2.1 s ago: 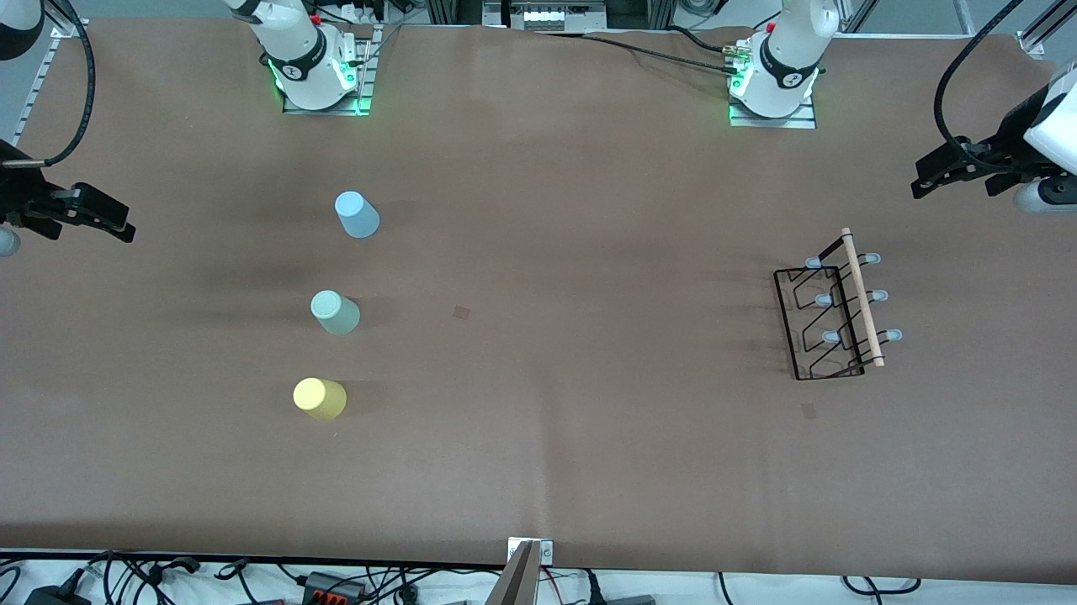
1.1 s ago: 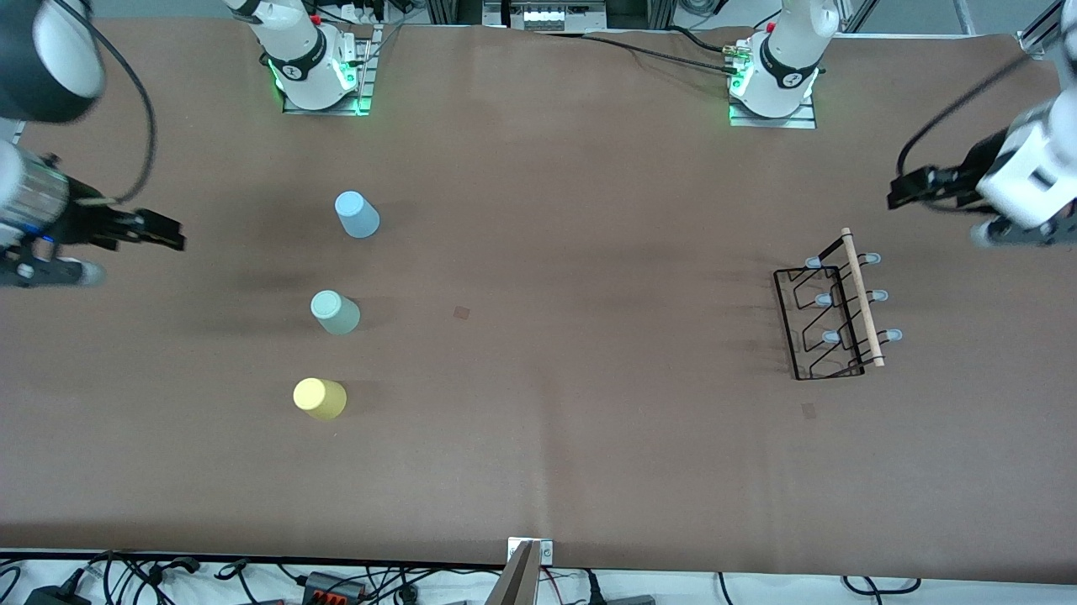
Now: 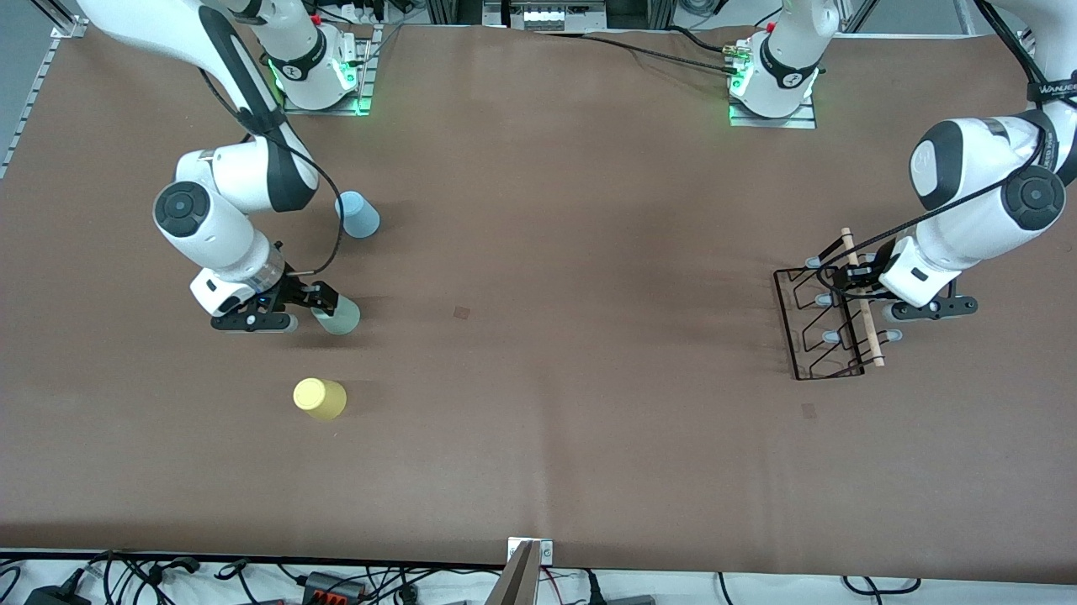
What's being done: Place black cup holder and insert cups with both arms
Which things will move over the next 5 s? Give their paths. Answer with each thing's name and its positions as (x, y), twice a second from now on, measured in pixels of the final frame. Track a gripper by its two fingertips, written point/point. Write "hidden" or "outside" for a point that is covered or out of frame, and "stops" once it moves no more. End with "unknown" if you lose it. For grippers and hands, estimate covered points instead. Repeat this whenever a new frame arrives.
black wire cup holder with wooden handle: (833, 313) (830, 312) (835, 307) (752, 299) (635, 292) (580, 281) stops
pale green cup: (335, 311) (335, 311) (335, 311) (335, 311) (335, 311) (327, 309) (332, 295) (405, 259) (477, 223) (538, 224) (544, 229)
robot's left gripper: (837, 289)/(871, 286) (848, 289)/(857, 288) (854, 283)/(863, 282) (780, 270)/(790, 272) (635, 251)/(644, 252) (578, 247)/(586, 247) (565, 251)/(589, 252) (642, 239)/(700, 244) (790, 276)/(854, 289) (893, 261)/(964, 269) (927, 238)/(996, 239)
robot's right gripper: (283, 313)/(329, 313) (297, 317)/(341, 316) (300, 316)/(344, 316) (302, 316)/(346, 315) (314, 314)/(346, 313) (307, 313)/(339, 311) (279, 301)/(315, 297) (298, 269)/(336, 269) (452, 215)/(488, 222) (519, 216)/(552, 224) (526, 220)/(559, 226)

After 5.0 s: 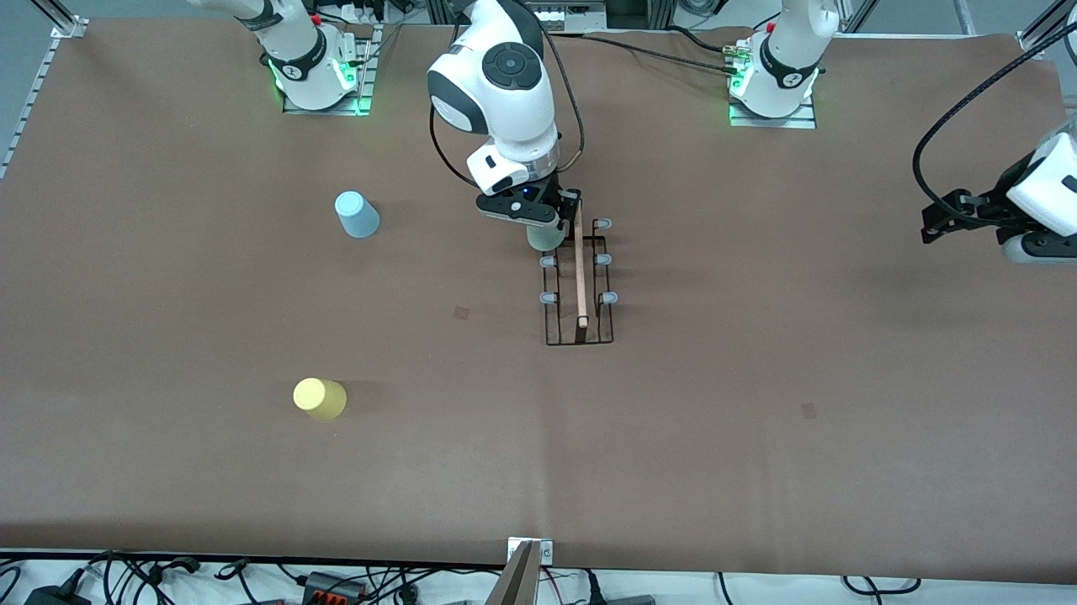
yellow cup: (320, 398) (320, 398) (320, 398) (320, 398) (320, 398) (331, 391) (371, 364) (411, 338) (466, 307) (537, 284) (550, 290)
robot's left gripper: (927, 238)/(996, 239) (913, 223)/(982, 226) (898, 212)/(967, 217) stops
robot's right gripper: (526, 220)/(559, 226) (520, 218)/(565, 227) (447, 258)/(499, 265) (291, 339)/(345, 340) (282, 378)/(330, 376) (276, 392)/(324, 390) (294, 395)/(329, 394) (312, 387)/(346, 384) (457, 288)/(494, 289) (519, 277)/(555, 279) (530, 279)/(565, 280)

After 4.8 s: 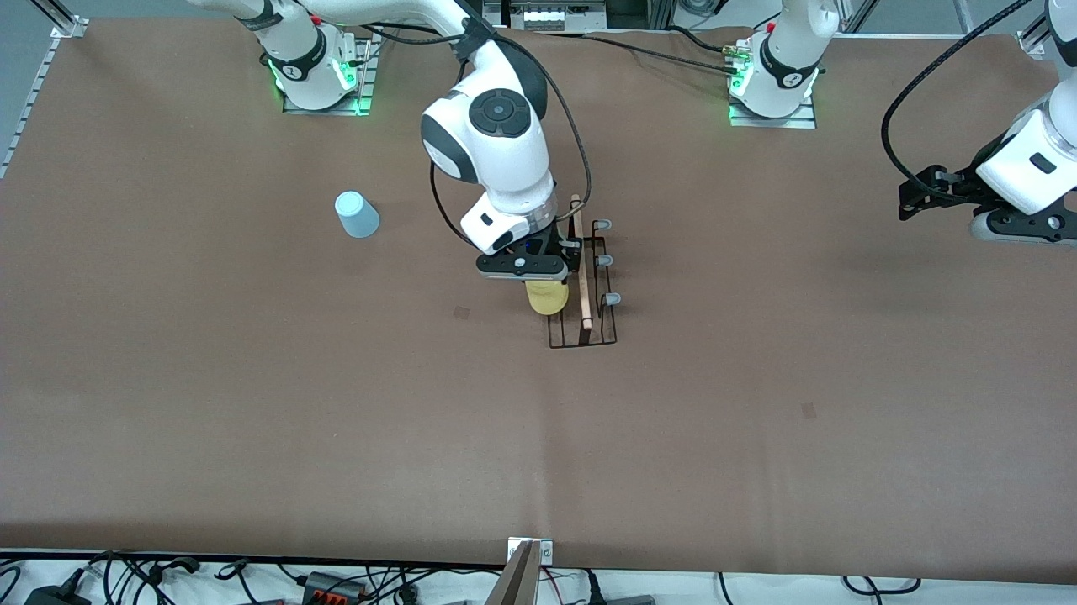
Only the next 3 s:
robot's right gripper: (526, 280)/(562, 281) (534, 282)/(569, 282) (510, 293)/(561, 296) (269, 292)/(331, 303) (72, 238)/(135, 258) (25, 223)/(95, 237) (7, 213)/(77, 227)

